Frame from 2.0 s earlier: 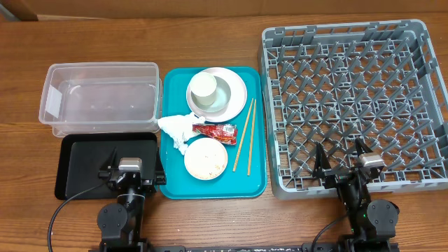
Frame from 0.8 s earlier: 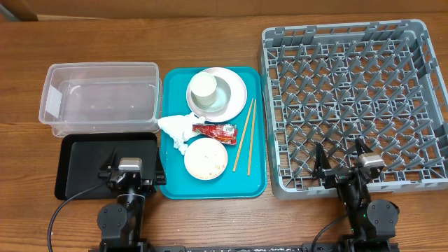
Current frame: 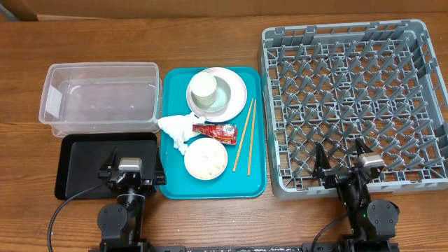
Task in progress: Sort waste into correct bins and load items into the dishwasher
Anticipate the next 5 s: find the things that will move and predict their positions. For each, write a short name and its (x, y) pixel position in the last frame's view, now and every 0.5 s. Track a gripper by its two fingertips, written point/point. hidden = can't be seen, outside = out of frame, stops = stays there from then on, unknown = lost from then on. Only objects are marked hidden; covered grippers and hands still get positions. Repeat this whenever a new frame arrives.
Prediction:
robot's left gripper: (118, 148)/(157, 148) (118, 148)/(157, 148) (118, 148)/(157, 148) (118, 148)/(157, 148) (141, 143)/(177, 154) (152, 142)/(187, 162) (155, 115)/(187, 125) (203, 126)/(203, 126) (225, 145)/(234, 147) (232, 156)/(241, 157) (228, 157)/(237, 159)

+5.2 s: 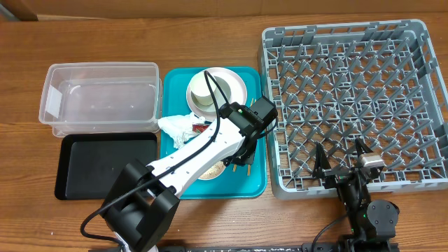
small pink bowl: (206, 159) (206, 159) (206, 159) (200, 159) (198, 158) (181, 155) (151, 154) (123, 153) (115, 144) (106, 145) (97, 144)
rice leftovers: (206, 160) (206, 160) (206, 160) (200, 160) (198, 158) (181, 156) (150, 156) (120, 155) (111, 150) (105, 158) (102, 174)
robot's left gripper: (227, 156)/(235, 158) (227, 155)/(234, 157) (221, 157)/(228, 157) (218, 160)/(224, 161) (220, 162)/(220, 162) (206, 158)/(206, 158) (173, 149)/(173, 149) (136, 139)/(136, 139) (121, 132)/(122, 132) (101, 138)/(101, 138) (94, 138)/(94, 138)

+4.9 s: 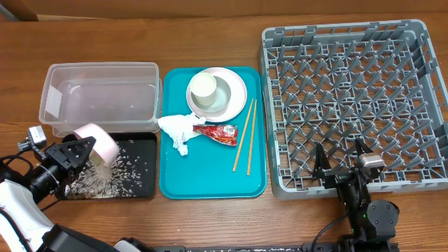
small pink bowl: (97, 145) (98, 143) (100, 141) (100, 138) (99, 136) (97, 135) (99, 135) (106, 141) (148, 150) (199, 158) (204, 169)
robot's left gripper: (94, 139)/(94, 139) (94, 138)/(94, 138) (98, 138)/(98, 138) (96, 135)/(96, 135) (95, 134)/(95, 134) (94, 133)/(94, 133) (94, 133)/(94, 133) (102, 137)/(102, 137) (140, 130)/(140, 130) (217, 152)/(217, 152) (225, 173)/(225, 173)

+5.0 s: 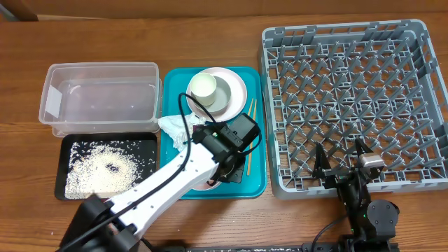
red snack wrapper: (216, 133) (216, 133) hidden (216, 133) (216, 133) (216, 133) (216, 133) (217, 133) (218, 135) (219, 137) (191, 124)
robot's left gripper: (225, 173)/(225, 173) (219, 175)/(223, 175) (213, 156)/(215, 156) (195, 133)/(205, 132) (198, 134)/(207, 130) (206, 138)/(215, 132) (207, 142)/(216, 135) (209, 139)/(217, 133) (209, 143)/(216, 137) (213, 141)/(213, 141) (213, 134)/(213, 134)

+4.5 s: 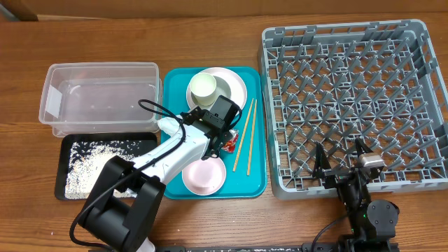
red snack wrapper: (219, 137) (191, 124) (163, 112) (123, 109) (117, 114) hidden (118, 115) stops
crumpled white napkin: (181, 130) (181, 130) (181, 130) (181, 130) (181, 130) (181, 130) (181, 130) (181, 130) (183, 131) (184, 130) (172, 115)
robot's left gripper: (213, 141)/(213, 141) (213, 134)/(213, 134) (164, 112)/(164, 112) (111, 116)/(111, 116) (108, 115)/(115, 102) (127, 110)/(138, 97) (174, 132)/(195, 126) (177, 130)/(199, 128) (179, 134)/(200, 134) (190, 135)/(190, 135) (187, 104)/(187, 104)

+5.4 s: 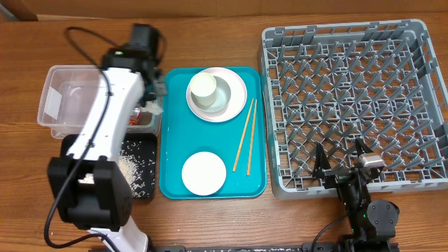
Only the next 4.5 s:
crumpled white napkin: (146, 96) (115, 99) (116, 104) stops
robot's left gripper: (143, 94)/(143, 94) (114, 99)/(115, 99) (105, 104)/(126, 93) (142, 90)/(162, 79) (159, 100)/(180, 83) (108, 87)/(128, 61) (84, 97)/(111, 73) stops
robot's right gripper: (319, 144)/(356, 139) (319, 144)/(356, 139) (319, 144)/(356, 139) (319, 144)/(356, 139) (316, 145)/(347, 143) (286, 91)/(313, 94) (185, 98)/(214, 89) (193, 66)/(228, 56) (186, 77)/(194, 74) (182, 95)/(191, 90)

